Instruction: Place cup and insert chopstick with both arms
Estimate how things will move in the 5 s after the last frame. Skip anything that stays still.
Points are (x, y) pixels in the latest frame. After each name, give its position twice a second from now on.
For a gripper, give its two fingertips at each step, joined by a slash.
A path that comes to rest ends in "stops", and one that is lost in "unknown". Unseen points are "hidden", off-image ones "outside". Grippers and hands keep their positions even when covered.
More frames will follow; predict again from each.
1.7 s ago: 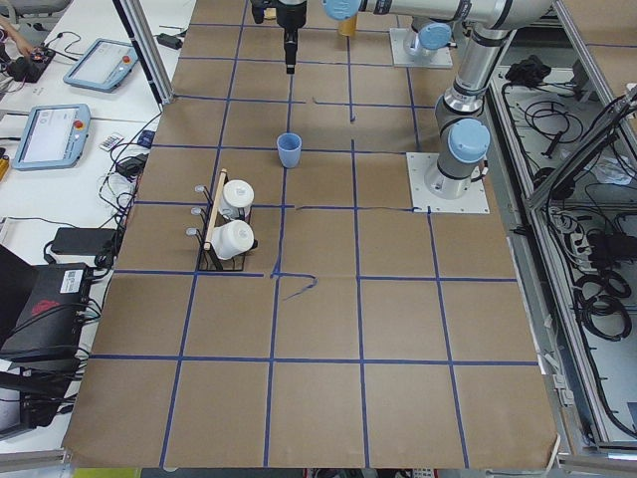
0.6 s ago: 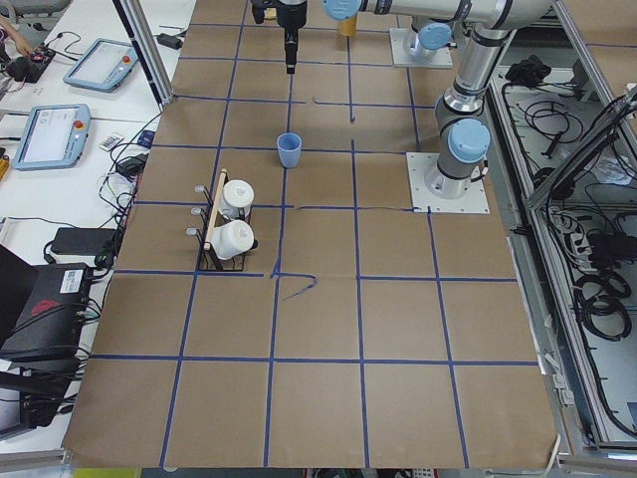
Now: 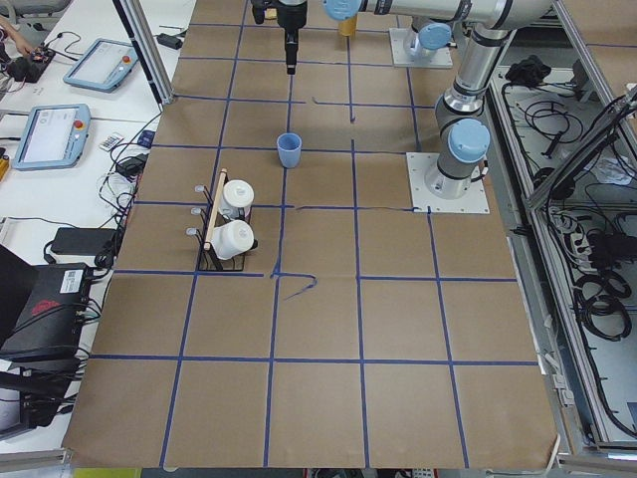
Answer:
light blue cup: (289, 150) (289, 150) (289, 150) (289, 150) (289, 150) (289, 150) (289, 150) (290, 150) (292, 150) (287, 136) (278, 110)
right gripper: (291, 75)/(291, 70) (290, 79)/(290, 74) (290, 84)/(290, 79) (290, 89)/(290, 83) (290, 110)/(290, 103) (290, 133)/(290, 126) (290, 155)/(290, 147) (292, 158)/(292, 151) (293, 157)/(293, 152) (289, 141)/(289, 137) (282, 114)/(282, 110)

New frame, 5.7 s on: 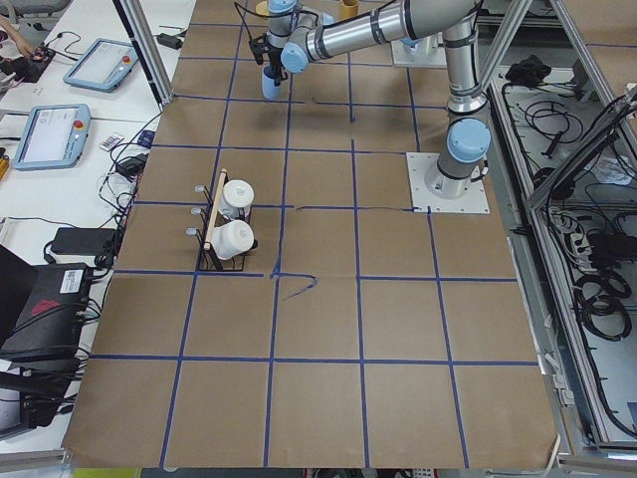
pink chopstick: hidden hidden hidden hidden hidden hidden hidden (265, 36) (265, 52) (265, 58) (265, 64)
right gripper: (278, 86)/(278, 82) (278, 87)/(278, 83) (279, 88)/(279, 84) (280, 89)/(279, 84) (278, 92)/(278, 85) (283, 89)/(284, 82) (289, 86)/(290, 80) (294, 83)/(295, 77) (299, 80)/(299, 74) stops

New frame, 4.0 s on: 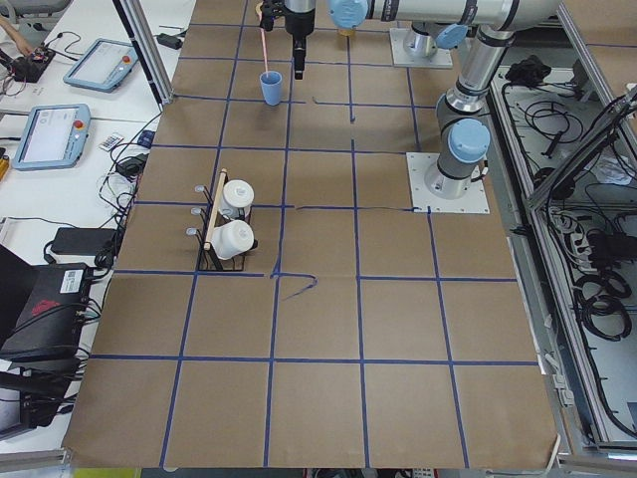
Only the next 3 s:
pink chopstick: (265, 52) (265, 58) (265, 63) (266, 69) stops

